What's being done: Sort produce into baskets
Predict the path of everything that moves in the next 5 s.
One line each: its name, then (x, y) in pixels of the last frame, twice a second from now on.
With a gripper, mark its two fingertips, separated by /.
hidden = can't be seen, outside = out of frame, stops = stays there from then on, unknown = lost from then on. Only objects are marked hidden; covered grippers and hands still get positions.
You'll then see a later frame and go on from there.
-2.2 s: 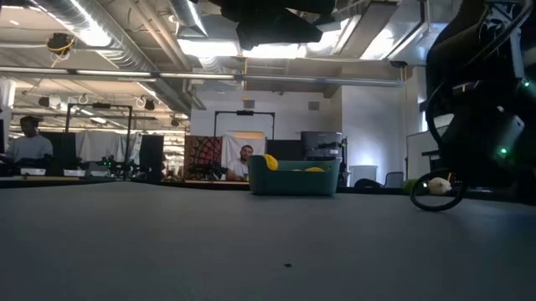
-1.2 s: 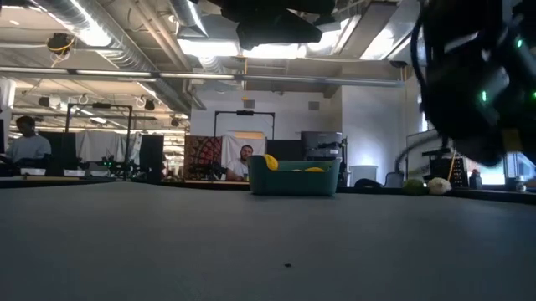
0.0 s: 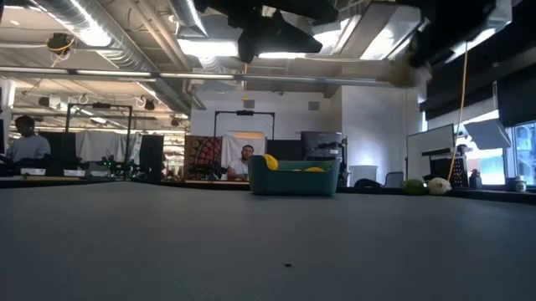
pale garlic bulb: (405, 73) (362, 20) (341, 6) (335, 8) (329, 18) (312, 33) hidden hidden hidden hidden hidden
robot's left gripper: (323, 48)/(336, 19) (331, 35)/outside (336, 20)/outside (340, 11)/outside (336, 22)/(346, 1) (301, 46)/(310, 28) (207, 61)/(214, 48) outside outside outside outside
robot's right gripper: (409, 69)/(403, 78) (364, 1)/(356, 14) outside/(336, 4) outside/(332, 8) (382, 10)/(363, 34) (420, 50)/(400, 69) (412, 44)/(394, 64) (412, 44)/(394, 64) (412, 44)/(394, 64) (412, 44)/(394, 64) (396, 57)/(387, 70)

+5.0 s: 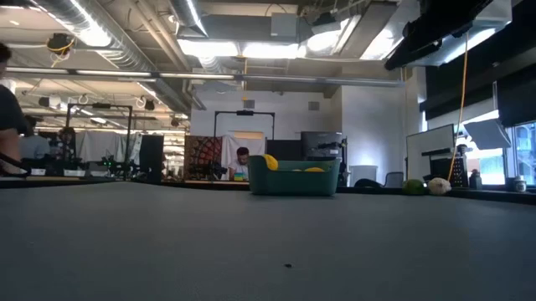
green lime: (414, 187) (414, 187) (414, 187) (414, 187) (414, 187) (414, 187) (415, 187) (413, 161) (430, 132) (467, 109) hidden
robot's left gripper: outside (180, 74)/(188, 54) (231, 87)/(237, 81) (238, 85)/(243, 85) (236, 88)/(243, 85) (236, 88)/(243, 85) (237, 87)/(243, 85) stops
robot's right gripper: (396, 57)/(387, 70) (391, 111)/(397, 110) (392, 142)/(403, 137) (403, 170)/(416, 164) (404, 180)/(418, 174) (401, 183)/(416, 178) (409, 186)/(417, 183) (405, 162)/(413, 161) (424, 131)/(431, 132) (461, 109)/(464, 116) outside

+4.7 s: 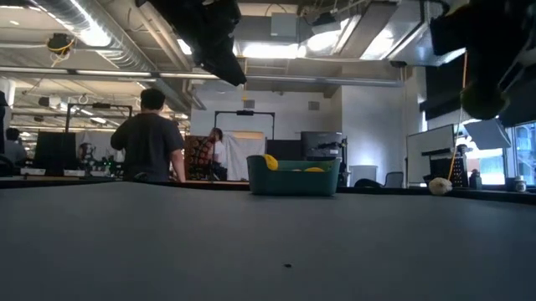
white garlic bulb: (440, 186) (440, 186) (440, 186) (440, 186) (440, 186) (440, 186) (440, 186) (440, 186) (437, 186) (431, 186) (428, 186)
robot's left gripper: (239, 84)/(245, 83) (240, 84)/(246, 82) (240, 83)/(246, 81) (242, 82)/(249, 79) (242, 81)/(248, 79) (242, 81)/(248, 79) (245, 78)/(252, 76) stops
robot's right gripper: (483, 98)/(484, 108) outside outside outside outside (462, 122)/(474, 133) (427, 145)/(440, 140) (424, 170)/(433, 159) (424, 179)/(430, 166) (441, 188)/(442, 176) (437, 190)/(437, 179)

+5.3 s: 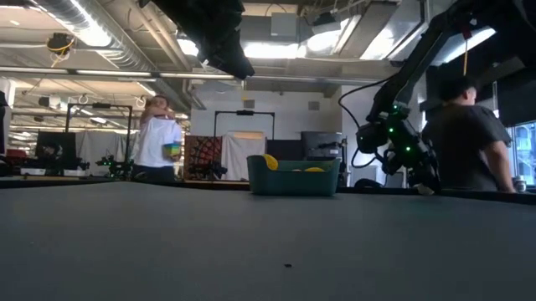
white garlic bulb: (427, 186) (419, 186) (417, 186) (389, 143) (357, 80) (332, 34) (323, 18) (323, 15) hidden hidden hidden
robot's left gripper: (246, 77)/(253, 75) (246, 77)/(253, 74) (246, 77)/(253, 75) (248, 74)/(255, 71) (268, 50)/(276, 44) (311, 34)/(321, 29) (324, 20)/(333, 17) (326, 22)/(330, 20) (304, 49)/(304, 46) (103, 10)/outside outside
robot's right gripper: (439, 189)/(439, 178) (422, 192)/(423, 182) (421, 186)/(421, 181) (390, 144)/(393, 142) (354, 78)/(356, 85) (328, 26)/(328, 39) (322, 14)/(322, 27) outside/(341, 14) outside/(408, 20) (428, 21)/(410, 52) outside/(422, 37)

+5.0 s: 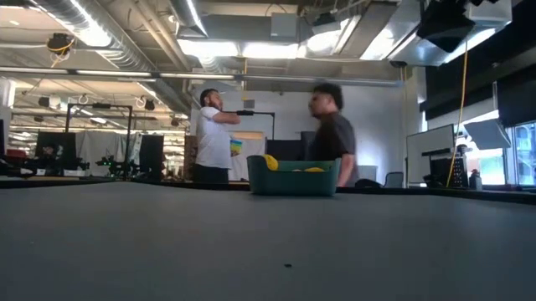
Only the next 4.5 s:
robot's left gripper: outside outside outside outside (182, 51)/(182, 51) (157, 56)/(157, 56) (140, 67)/(140, 67) (139, 73)/(139, 73) stops
robot's right gripper: outside/(422, 37) outside/(435, 41) outside/(407, 23) (389, 19)/(388, 20) (404, 21)/(404, 22) (415, 49)/(414, 50) (413, 86)/(413, 87) (416, 91)/(415, 92) stops

